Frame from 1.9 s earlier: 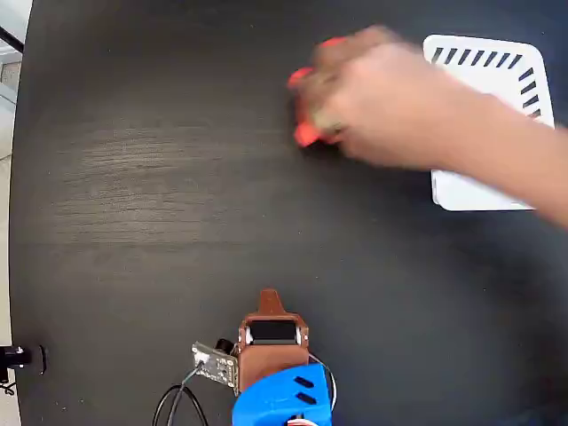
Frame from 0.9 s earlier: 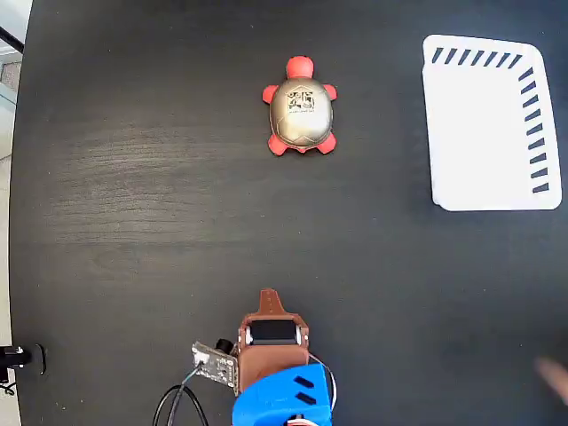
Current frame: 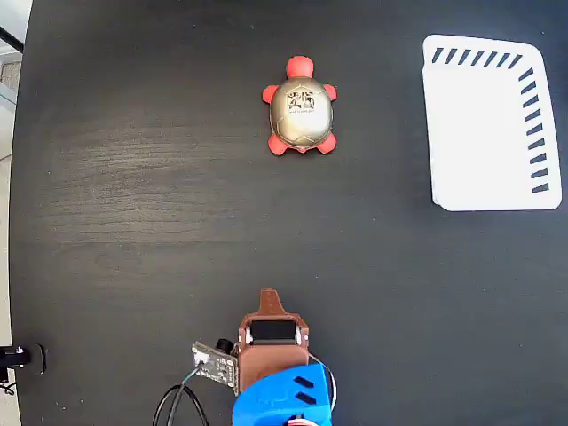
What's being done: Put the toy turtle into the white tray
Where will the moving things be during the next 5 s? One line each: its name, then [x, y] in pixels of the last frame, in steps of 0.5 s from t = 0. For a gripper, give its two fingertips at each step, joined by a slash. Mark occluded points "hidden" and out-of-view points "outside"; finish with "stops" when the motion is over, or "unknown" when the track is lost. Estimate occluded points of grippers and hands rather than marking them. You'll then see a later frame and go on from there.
brown gripper on blue arm: [268, 292]/[269, 288] [268, 292]/[269, 288] [268, 292]/[269, 288] [268, 292]/[269, 288] [271, 292]/[273, 287] [274, 288]/[276, 284] [268, 248]/[271, 242] [280, 181]/[286, 178] [293, 133]/[307, 127] [284, 129]/[326, 118] [274, 124]/[345, 109]

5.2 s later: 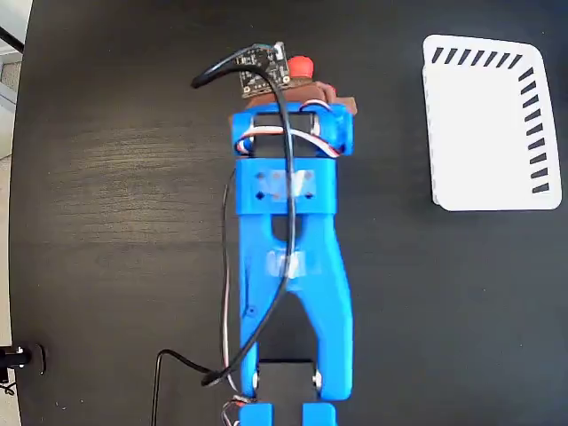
red toy turtle with gold shell: [301, 108] [301, 108] [301, 108] [299, 108] [298, 106] [296, 111] [345, 108] [429, 97] [513, 111] [504, 118] [496, 128]
brown gripper on blue arm: [271, 122]/[352, 106] [268, 124]/[350, 118] [265, 119]/[342, 111] [265, 117]/[336, 110] [269, 114]/[327, 109] [267, 120]/[325, 112] [316, 119]/[375, 109] [397, 106]/[460, 101] [482, 116]/[542, 119] [474, 122]/[532, 124] [467, 122]/[531, 122]

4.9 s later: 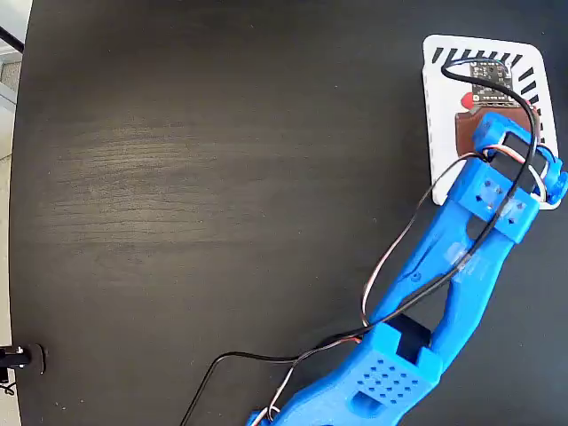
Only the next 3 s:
red toy turtle with gold shell: [497, 118] [493, 143] stops
brown gripper on blue arm: [468, 122]/[526, 123] [465, 120]/[537, 115] [458, 112]/[532, 105] [370, 85]/[435, 72] [269, 184]/[278, 174] [266, 256]/[267, 250] [273, 286]/[274, 281]

